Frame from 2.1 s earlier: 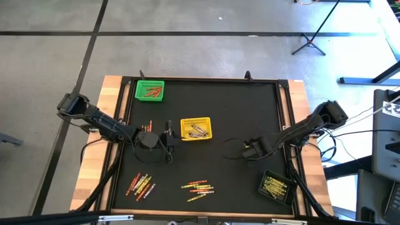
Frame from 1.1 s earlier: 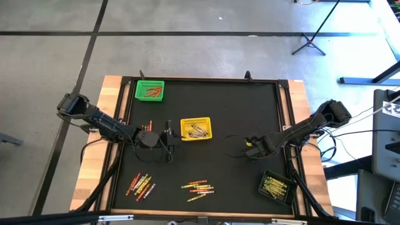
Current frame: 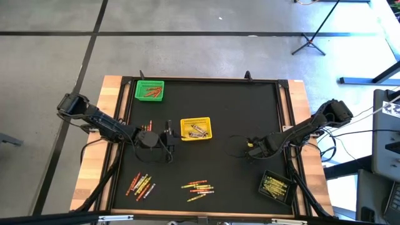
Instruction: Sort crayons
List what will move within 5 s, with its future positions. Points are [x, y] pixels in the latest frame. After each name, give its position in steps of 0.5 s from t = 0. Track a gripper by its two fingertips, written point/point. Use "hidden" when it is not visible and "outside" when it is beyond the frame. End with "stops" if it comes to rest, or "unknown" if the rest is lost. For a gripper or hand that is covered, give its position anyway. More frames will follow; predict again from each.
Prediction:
right gripper: [255, 153]/[258, 153] [254, 152]/[258, 152] [259, 168]/[262, 167] [269, 187]/[272, 186] [267, 187]/[273, 184] [261, 175]/[267, 173] [254, 163]/[261, 161] [250, 154]/[256, 152] [250, 154]/[254, 153] [251, 156]/[254, 156] [262, 177]/[265, 176]

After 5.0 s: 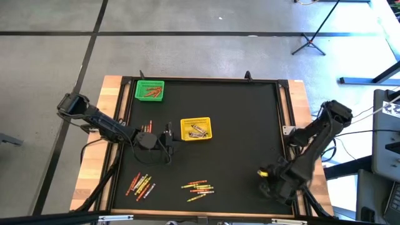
left gripper: [185, 141]/[181, 148] [182, 149]/[177, 157] [183, 149]/[178, 157] [168, 140]/[168, 146] [155, 132]/[160, 137] [151, 129]/[158, 134] [148, 127]/[155, 131] [149, 127]/[155, 131] [149, 128]/[155, 131] [150, 128]/[155, 130] [151, 122]/[154, 124]
right gripper: [262, 177]/[265, 176] [267, 186]/[271, 184] [262, 186]/[267, 181] [246, 165]/[250, 160] [233, 146]/[236, 141] [230, 133]/[232, 127] [227, 121]/[229, 114] stops

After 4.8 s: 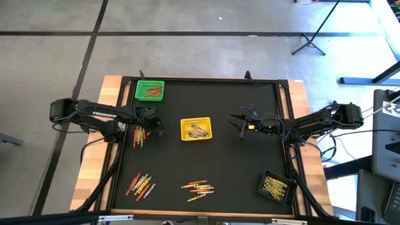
orange crayon: [152, 129] hidden hidden [156, 92] hidden hidden [154, 92] [154, 92] [154, 92] [154, 92] hidden
orange crayon: [135, 139] [135, 139] [135, 139] [135, 139] [135, 139] [135, 139] [135, 139] [135, 139] [133, 138] [129, 138] [126, 138]
left gripper: [151, 128]/[154, 130] [151, 113]/[155, 115] [152, 98]/[155, 100] [151, 92]/[157, 96] [152, 98]/[159, 102] [149, 110]/[156, 114] [144, 124]/[151, 127] [144, 127]/[150, 130] [144, 130]/[149, 132] [148, 124]/[151, 127] [153, 111]/[157, 113]

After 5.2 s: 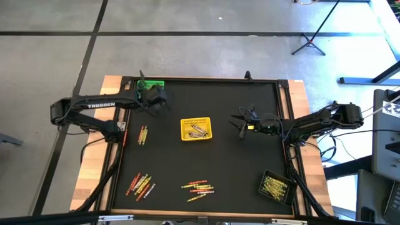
left gripper: [155, 105]/[159, 108] [152, 93]/[156, 95] [152, 92]/[156, 94] [153, 91]/[158, 93] [152, 91]/[159, 94] [150, 100]/[157, 103] [146, 120]/[153, 124] [146, 130]/[153, 134] [147, 133]/[154, 137] [148, 135]/[154, 139] [150, 134]/[153, 137]

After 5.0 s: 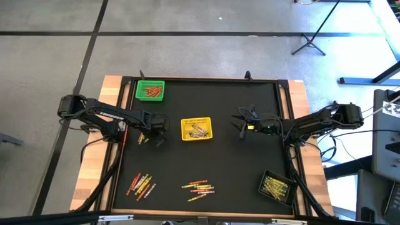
yellow crayon: [151, 136] [159, 133] [182, 128] [199, 128] [201, 127] [201, 129] [207, 136] [237, 158] [263, 181] [267, 182] [270, 183]
left gripper: [150, 134]/[153, 137] [158, 131]/[160, 134] [181, 126]/[181, 129] [197, 126]/[197, 129] [200, 126]/[200, 129] [200, 128]/[199, 131] [200, 131]/[197, 138] [199, 139]/[195, 147] [196, 143]/[194, 152] [188, 142]/[186, 150] [180, 140]/[178, 148]
right gripper: [229, 122]/[231, 115] [228, 123]/[230, 114] [223, 126]/[224, 115] [211, 131]/[209, 118] [199, 132]/[198, 123] [198, 132]/[198, 128] [208, 138]/[208, 135] [239, 160]/[241, 158] [263, 182]/[265, 179] [255, 170]/[258, 166] [248, 159]/[251, 152]

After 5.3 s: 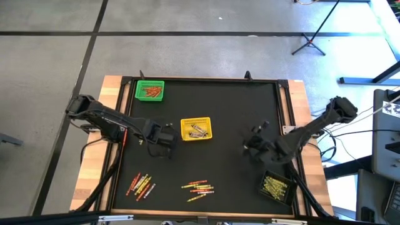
left gripper: [176, 139]/[173, 147] [165, 144]/[160, 150] [155, 149]/[149, 153] [150, 151]/[144, 154] [146, 154]/[139, 156] [143, 154]/[136, 155] [148, 149]/[141, 149] [150, 143]/[143, 142] [149, 138]/[141, 136] [149, 137]/[142, 134] [150, 137]/[144, 135]
right gripper: [243, 152]/[247, 144] [232, 145]/[236, 137] [224, 139]/[227, 131] [222, 138]/[226, 130] [221, 136]/[224, 129] stops

